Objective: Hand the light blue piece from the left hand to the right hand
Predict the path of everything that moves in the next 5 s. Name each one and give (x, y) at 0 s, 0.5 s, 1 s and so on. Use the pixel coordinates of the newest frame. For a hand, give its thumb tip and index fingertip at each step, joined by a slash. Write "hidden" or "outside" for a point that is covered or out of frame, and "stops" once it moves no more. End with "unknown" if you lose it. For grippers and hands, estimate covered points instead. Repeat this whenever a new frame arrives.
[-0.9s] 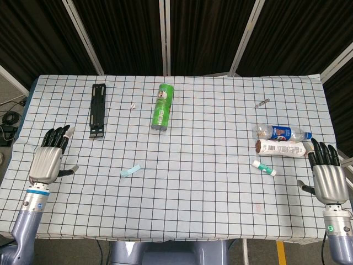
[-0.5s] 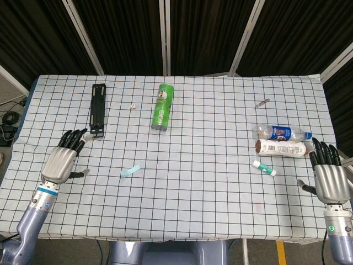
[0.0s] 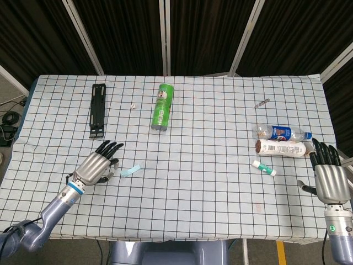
light blue sticky note pad: (131, 171) (131, 171) (131, 171) (131, 170) (136, 166) (152, 155) (169, 145) (190, 142) (197, 144) (201, 145) (203, 146)
light blue paper strip: (131, 171) (131, 171) (131, 171) (131, 170) (136, 166) (152, 155) (169, 145) (190, 142) (197, 144) (201, 145) (203, 146)
left robot hand: (113, 174)/(116, 167) (124, 175)/(128, 170) (124, 174)/(127, 169) (124, 173)/(127, 169) (128, 168)/(130, 165) (144, 155)/(146, 153) (163, 144)/(164, 141) (184, 140)/(185, 138) (191, 142)/(192, 140) (194, 144)/(195, 141) (196, 144)/(197, 142)
right robot hand: (299, 182)/(307, 144) (300, 181)/(309, 142) (301, 181)/(310, 142) (302, 180)/(311, 142) (297, 179)/(305, 141) (270, 173)/(273, 139) (239, 164)/(238, 138) (211, 154)/(211, 137) (205, 150)/(206, 138) (206, 149)/(206, 141) (205, 149)/(205, 144)

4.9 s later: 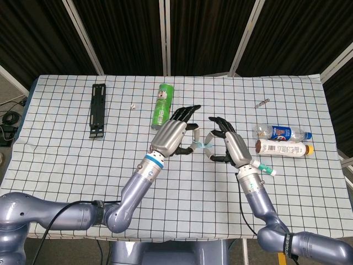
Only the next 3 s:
light blue sticky note pad: (202, 146) (204, 147) (206, 148) (205, 148) (202, 145) (180, 134) (137, 141)
light blue paper strip: (202, 146) (204, 147) (206, 148) (206, 149) (207, 151) (214, 163) (206, 171)
left robot hand: (196, 144)/(196, 142) (197, 145)/(198, 142) (199, 145)/(200, 143) (199, 145)/(200, 143) (196, 143)/(197, 141) (176, 137)/(177, 134) (135, 143)/(136, 139)
right robot hand: (205, 149)/(205, 144) (205, 151)/(205, 144) (204, 152)/(205, 145) (205, 153)/(206, 148) (208, 155)/(208, 152) (216, 165)/(215, 157) (217, 173)/(216, 145)

